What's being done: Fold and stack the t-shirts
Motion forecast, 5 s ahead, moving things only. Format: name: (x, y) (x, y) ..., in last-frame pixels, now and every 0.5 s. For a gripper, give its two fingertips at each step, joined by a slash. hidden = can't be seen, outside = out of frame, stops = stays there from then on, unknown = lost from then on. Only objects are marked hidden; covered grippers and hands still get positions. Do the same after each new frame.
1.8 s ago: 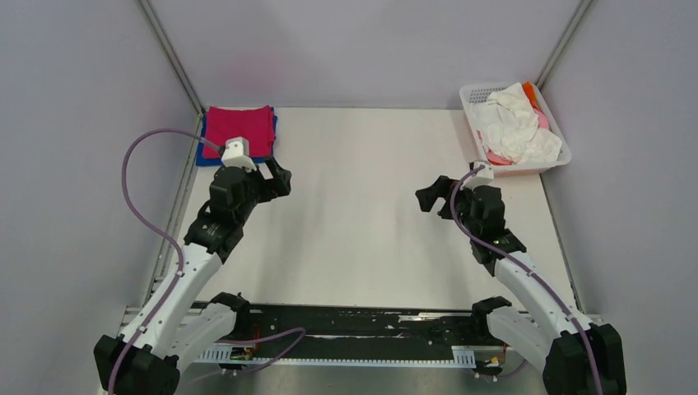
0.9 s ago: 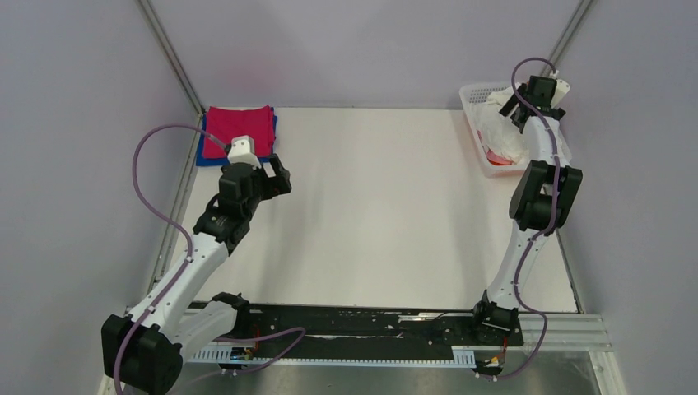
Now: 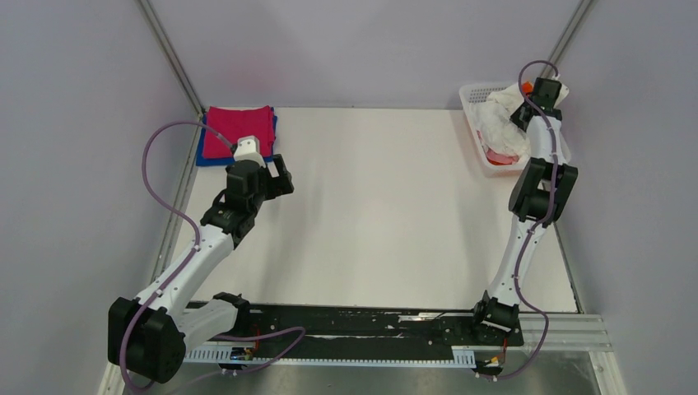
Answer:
white t-shirt: (518, 123) (519, 74) (440, 71) (363, 121) (378, 181) (386, 206) (386, 206) (386, 206) (387, 203) (387, 176) (369, 167)
robot's left gripper: (259, 180)/(289, 174) (257, 179)/(287, 172) (248, 179)/(278, 170) (240, 192)/(270, 179) (256, 209)/(284, 196) (275, 223)/(300, 213) (299, 202)/(300, 202) (299, 200)/(299, 200) (292, 205)/(292, 205) (275, 157)/(275, 157) (221, 96)/(221, 96)
robot's right gripper: (518, 121)/(519, 122) (548, 33)/(550, 34) (447, 9)/(449, 9) (420, 84)/(422, 85) (444, 173)/(473, 190) (409, 169)/(439, 174) (374, 158)/(401, 154) (369, 162)/(391, 156) (389, 158)/(390, 158) (439, 93)/(440, 93) (492, 74)/(493, 74)

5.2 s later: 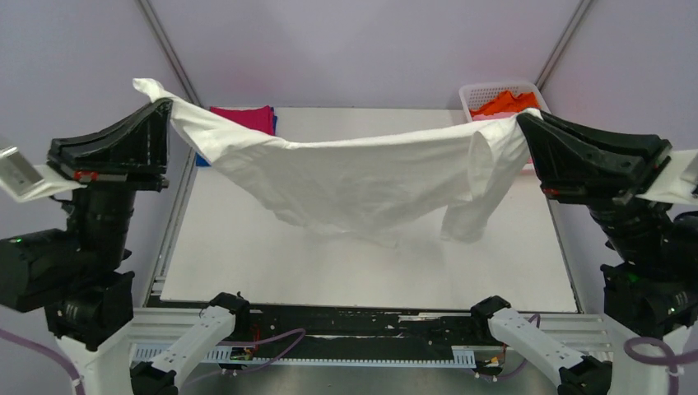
white t-shirt: (354, 175) (341, 236) (332, 245) (332, 245) (332, 245) (335, 247) (335, 247) (335, 247) (335, 247) (335, 247) (342, 247)
robot's left gripper: (170, 92)/(170, 92) (185, 60)/(185, 60) (263, 146)/(289, 143) (272, 161)/(300, 153) (277, 203)/(302, 192) (271, 200)/(295, 187) stops
robot's right gripper: (519, 106)/(520, 105) (472, 107)/(473, 106) (419, 159)/(447, 159) (392, 171)/(422, 168) (398, 210)/(428, 206) (433, 206)/(463, 213) (495, 200)/(520, 222) (403, 186)/(433, 184) (436, 182)/(465, 184) (444, 175)/(474, 184) (421, 246)/(453, 249)

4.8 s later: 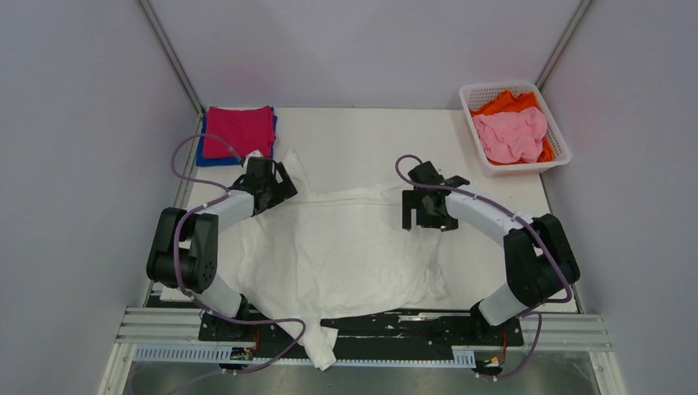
white t-shirt: (335, 247) (358, 247) (374, 247) (374, 247) (374, 247) (374, 247) (373, 245) (373, 244) (373, 244) (370, 242) (356, 217)
robot's left gripper: (269, 204)/(293, 190) (267, 204)/(291, 190) (267, 204)/(291, 190) (285, 153)/(310, 142) (302, 157)/(323, 152) (316, 158)/(316, 158) (288, 169)/(288, 169) (284, 168)/(284, 168) (284, 166)/(284, 166) (276, 160)/(276, 160) (249, 124)/(249, 124)
robot's right gripper: (411, 228)/(443, 229) (448, 245)/(478, 260) (484, 222)/(507, 248) (462, 177)/(488, 196) (463, 175)/(490, 192) (464, 174)/(491, 190) (440, 152)/(465, 162) (439, 154)/(462, 161) (442, 160)/(458, 165) (453, 167)/(453, 167) (485, 116)/(486, 116)

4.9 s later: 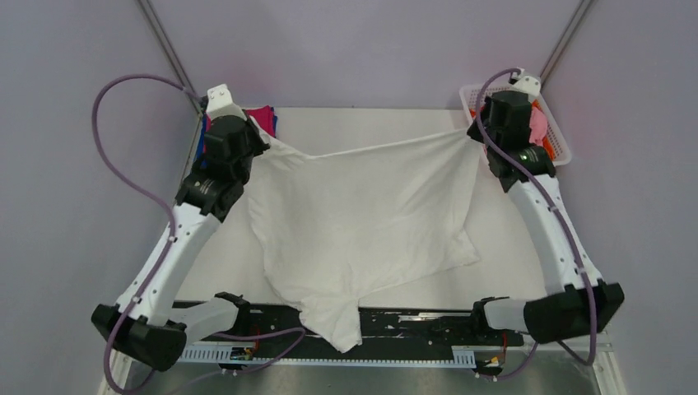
white t-shirt: (359, 220) (335, 196) (338, 211) (353, 230) (358, 235) (360, 238) (358, 238) (358, 236) (358, 233) stops
robot's left gripper: (254, 127)/(254, 127) (153, 99)/(153, 99) (102, 77)/(102, 77) (260, 80)/(260, 80) (277, 132)/(304, 131) (284, 155)/(311, 150) (294, 164)/(317, 155) (297, 154)/(320, 144) (302, 146)/(325, 137) (312, 123)/(334, 116) (291, 141)/(317, 135)
robot's right gripper: (479, 120)/(480, 120) (552, 103)/(553, 103) (583, 106)/(584, 106) (475, 128)/(477, 129) (433, 143)/(462, 152) (419, 170)/(447, 179) (416, 188)/(443, 197) (416, 189)/(443, 198) (417, 189)/(444, 198) (419, 189)/(446, 198) (424, 186)/(451, 196)

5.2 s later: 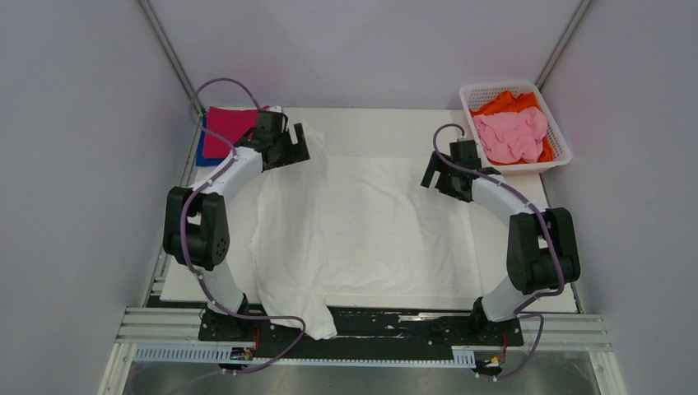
white t-shirt: (358, 229) (358, 228) (354, 208) (353, 194) stops
robot's left gripper: (282, 163)/(308, 156) (283, 180)/(308, 172) (283, 157)/(306, 147) (287, 143)/(310, 133) (285, 147)/(311, 139) (286, 236)/(317, 235) (280, 292)/(299, 292) (291, 294)/(301, 294) (296, 294)/(296, 294) (298, 286)/(298, 286) (302, 280)/(302, 280)
robot's right gripper: (425, 184)/(453, 194) (423, 180)/(450, 190) (426, 156)/(451, 167) (425, 145)/(449, 156) (436, 142)/(464, 154) (453, 177)/(480, 196) (453, 179)/(479, 198) (455, 179)/(482, 198) (460, 209)/(484, 232) (457, 243)/(472, 261) (459, 247)/(466, 256)

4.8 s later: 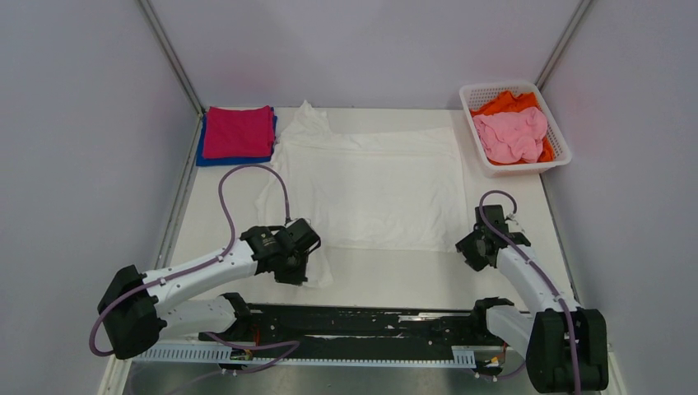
white t-shirt: (353, 194) (355, 192) (359, 188) (360, 180) (360, 173) (360, 168) (360, 167) (360, 167) (360, 178) (363, 209) (363, 222)
robot's left gripper: (300, 283)/(300, 283) (309, 268)/(309, 268) (314, 232)/(314, 232) (302, 193)/(302, 193) (297, 164)/(297, 164) (298, 148)/(298, 148) (286, 131)/(310, 137) (296, 166)/(320, 163) (292, 204)/(317, 197) (280, 248)/(307, 240) (273, 259)/(301, 251)
robot's right gripper: (459, 251)/(467, 261) (462, 248)/(462, 248) (462, 233)/(463, 233) (463, 211)/(463, 211) (462, 189)/(463, 189) (459, 174)/(460, 175) (450, 162)/(474, 177) (412, 169)/(438, 180) (416, 197)/(443, 209) (423, 232)/(449, 248) (422, 248)/(448, 267)

